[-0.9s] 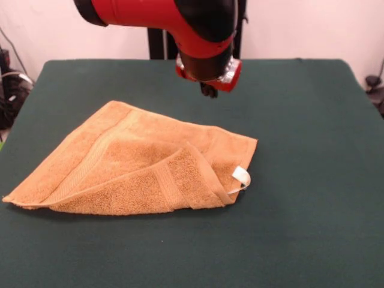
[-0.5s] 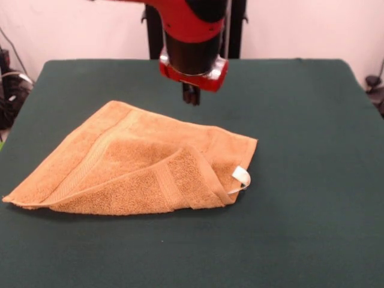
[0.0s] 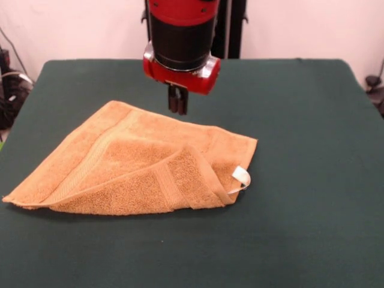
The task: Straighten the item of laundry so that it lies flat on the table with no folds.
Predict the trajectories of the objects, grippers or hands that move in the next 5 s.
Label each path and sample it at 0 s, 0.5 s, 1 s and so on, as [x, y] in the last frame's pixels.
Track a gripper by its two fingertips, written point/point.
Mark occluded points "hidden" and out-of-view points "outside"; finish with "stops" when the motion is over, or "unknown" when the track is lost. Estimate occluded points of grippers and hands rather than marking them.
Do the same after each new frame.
robot gripper: [173, 112]/[182, 114] [182, 134]/[192, 137] [212, 163]/[223, 166] [221, 178]/[231, 181] [212, 173]/[222, 176] [223, 166]/[232, 168] [231, 163]/[240, 166] [210, 163]/[219, 166] [197, 172]/[206, 175] [199, 173]/[208, 176] [193, 180]/[202, 184]

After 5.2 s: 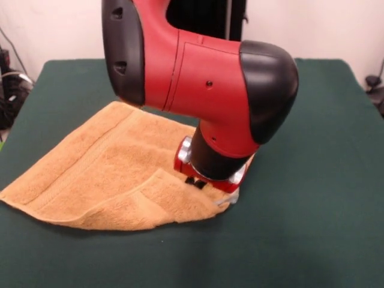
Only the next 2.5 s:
orange towel: [130, 171] [125, 183] [124, 187] [124, 197] stops
robot gripper: [189, 185]/[198, 188] [168, 214]/[177, 218] [159, 226]/[169, 230] [132, 254]/[143, 259] [117, 262]/[129, 267] [86, 250]/[98, 255]

